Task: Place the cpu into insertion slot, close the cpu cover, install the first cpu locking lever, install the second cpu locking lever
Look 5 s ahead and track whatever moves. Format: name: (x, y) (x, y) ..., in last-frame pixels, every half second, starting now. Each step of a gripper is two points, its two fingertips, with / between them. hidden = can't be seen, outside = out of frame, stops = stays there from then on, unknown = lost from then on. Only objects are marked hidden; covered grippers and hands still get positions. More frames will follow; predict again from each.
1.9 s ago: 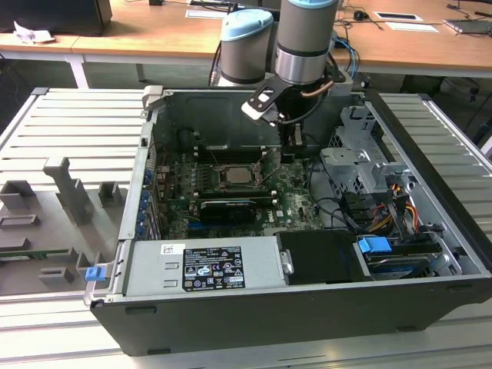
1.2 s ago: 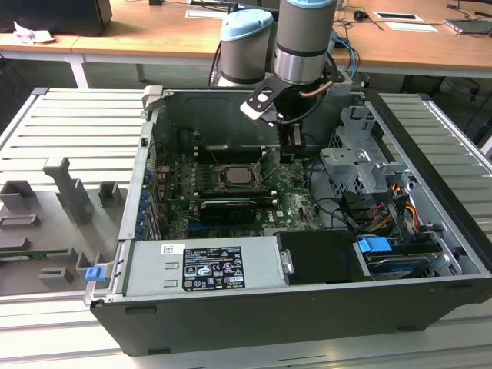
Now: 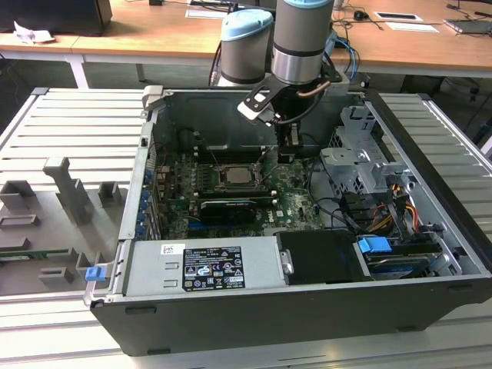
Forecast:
metal CPU socket cover: (267, 166) (266, 166) (266, 165) (266, 165) (265, 165) (265, 165) (264, 164) (261, 164) (259, 163) stops
gripper: (282, 164)/(282, 164) (282, 164)/(282, 164) (281, 164)/(281, 164) (280, 164)/(280, 164) (279, 164)/(279, 164) (279, 164)/(279, 164) (278, 164)/(278, 164) (272, 164)/(271, 164) (269, 165)/(269, 164) stops

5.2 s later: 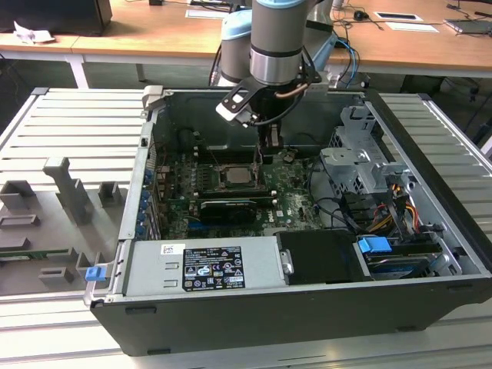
metal CPU socket cover: (257, 163) (248, 165) (238, 175) stops
gripper: (266, 165)/(266, 165) (265, 165)/(264, 165) (263, 165)/(263, 165) (261, 166)/(261, 165) (259, 166)/(259, 166) (257, 166)/(257, 166) (255, 166)/(255, 166) (254, 168)/(254, 167) (253, 170)/(253, 170) (251, 172)/(251, 171) (244, 174)/(244, 174)

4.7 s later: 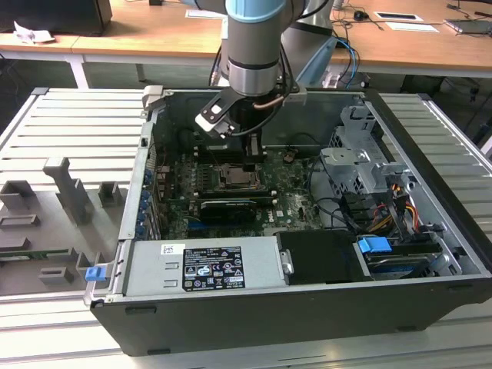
gripper: (248, 173)/(248, 173) (241, 174)/(241, 174) (235, 175)/(235, 175) (232, 177)/(232, 177) (233, 177)/(233, 177) (236, 174)/(236, 174) (239, 174)/(239, 174) stops

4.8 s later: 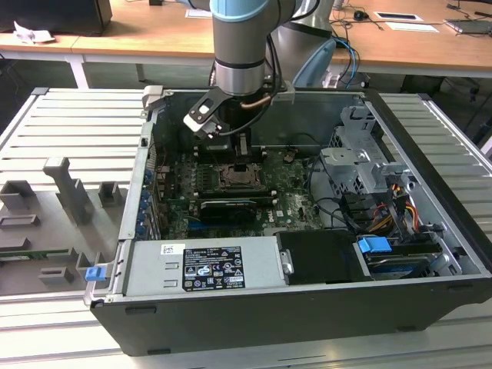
gripper: (240, 173)/(240, 172) (240, 171)/(240, 171) (240, 171)/(240, 171) (240, 171)/(240, 170) (240, 169)/(240, 169) (241, 164)/(241, 164) (241, 158)/(241, 158) (242, 149)/(242, 148) stops

